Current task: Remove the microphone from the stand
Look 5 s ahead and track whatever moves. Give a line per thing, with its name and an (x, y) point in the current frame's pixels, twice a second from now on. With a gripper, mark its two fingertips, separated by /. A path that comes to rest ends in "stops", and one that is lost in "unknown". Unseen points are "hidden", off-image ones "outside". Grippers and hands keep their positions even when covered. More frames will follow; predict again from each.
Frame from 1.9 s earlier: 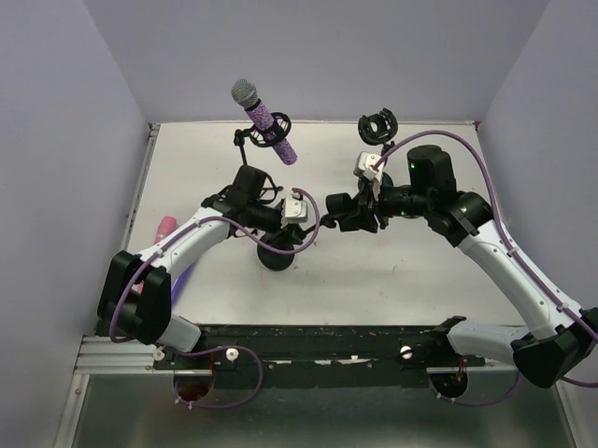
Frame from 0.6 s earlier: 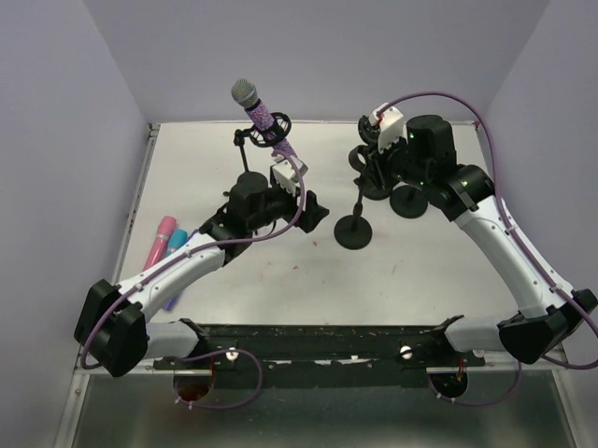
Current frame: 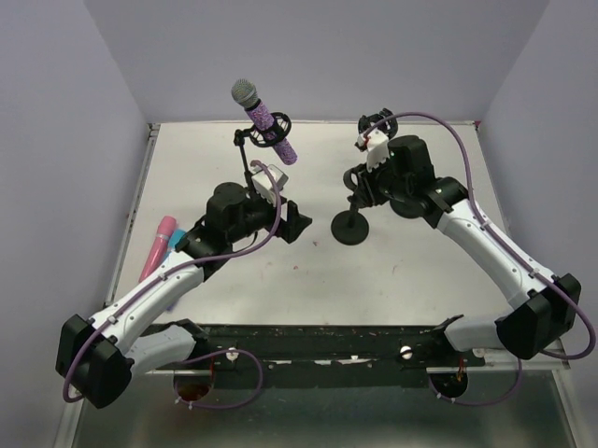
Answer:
glittery purple microphone: (263, 120) (263, 120) (263, 120) (263, 120) (263, 120) (263, 120) (261, 113) (255, 97) (215, 72) (174, 73) hidden
black round-base stand with clip: (352, 207) (340, 192) (333, 182) stops
robot's left gripper: (288, 200)/(312, 219) (273, 202)/(297, 224) (242, 203)/(269, 221) (227, 161)/(257, 181) (239, 109)/(268, 123) (246, 97)/(271, 106) (257, 102)/(268, 106) (255, 94)/(266, 98) (203, 30)/(218, 38) (147, 92)/(166, 101) (131, 226)/(146, 230)
robot's right gripper: (356, 192)/(365, 186) (347, 181)/(356, 176) (333, 159)/(344, 153) (314, 167)/(330, 143) (288, 147)/(298, 120) (257, 142)/(267, 115) (256, 133)/(271, 109) (254, 135)/(267, 112) (253, 137)/(268, 112) (259, 122)/(273, 85) (274, 157)/(286, 121)

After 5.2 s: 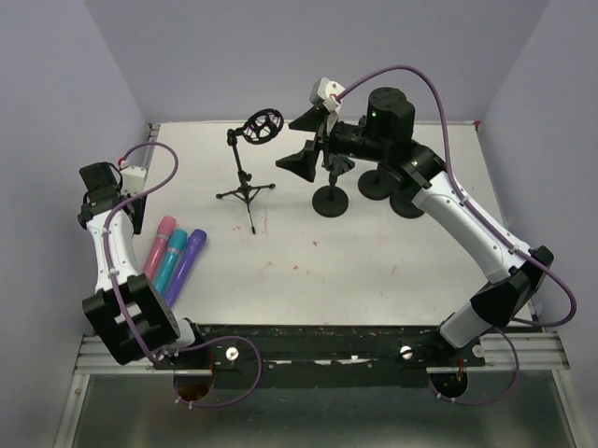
glittery purple microphone: hidden (137, 226) (149, 240) (153, 246) (152, 246) (152, 246) (152, 246) hidden hidden hidden hidden
black tripod stand with shock mount: (249, 165) (249, 165) (249, 165) (249, 165) (249, 165) (250, 165) (250, 165) (251, 211) (258, 225) (258, 218) (257, 217)
robot's left gripper: (120, 224)/(135, 227) (131, 219)/(144, 219) (144, 229)/(159, 228) (138, 222)/(166, 219) (198, 151)/(220, 172) (228, 124)/(240, 143) (240, 133)/(246, 142) (240, 171)/(247, 178) (242, 180)/(249, 182) (237, 175)/(244, 175) (236, 174)/(243, 174)
robot's right gripper: (276, 162)/(287, 127) (279, 171)/(290, 137) (279, 171)/(290, 137) (280, 173)/(291, 139) (290, 184)/(302, 153) (307, 187)/(321, 154) (311, 205)/(324, 174) (303, 215)/(317, 194) (282, 235)/(289, 232) (270, 232)/(277, 233) (265, 227)/(269, 228)

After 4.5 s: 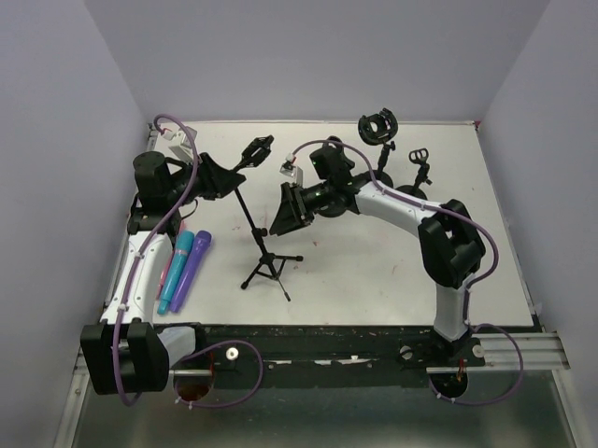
robot's left gripper: (237, 175)/(244, 175) (236, 174)/(243, 174) (234, 174)/(241, 173) (233, 176)/(240, 175) (230, 178)/(237, 176) (225, 180)/(231, 177) (232, 184)/(238, 181) stops
robot's right gripper: (270, 232)/(277, 233) (265, 227)/(269, 229) (263, 228)/(267, 230) (260, 233)/(263, 234) (260, 233)/(261, 234) (258, 232)/(257, 227) (264, 243)/(252, 228) (282, 234)/(278, 209) (266, 233)/(273, 220) (263, 244)/(271, 242) (261, 243)/(266, 242)

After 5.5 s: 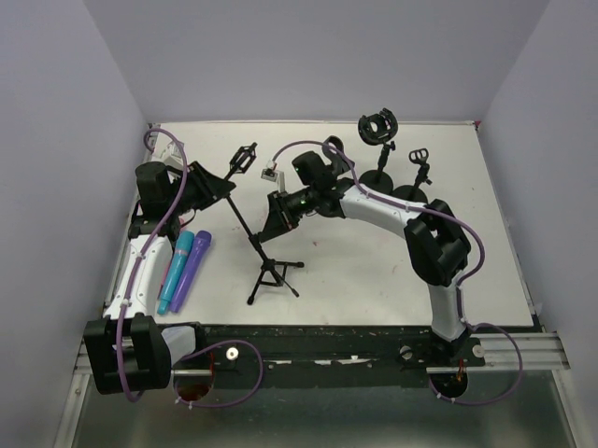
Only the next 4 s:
black tripod stand with shock mount: (254, 223) (250, 226) (255, 216) (252, 187) (261, 155) (267, 163) (273, 174) (276, 193) (276, 193)
robot's left gripper: (229, 186)/(235, 183) (229, 188)/(235, 184) (231, 188)/(236, 185) (224, 149)/(230, 147) (245, 110)/(253, 114) (257, 125)/(265, 130) (240, 134)/(266, 151) (227, 141)/(256, 157) (186, 138)/(222, 150)
robot's right gripper: (260, 241)/(262, 239) (259, 242)/(257, 236) (259, 216)/(259, 201) (278, 204)/(285, 174) (305, 176)/(328, 142) (345, 183)/(372, 160) (340, 193)/(366, 173) (332, 160)/(362, 146) (350, 121)/(387, 117)

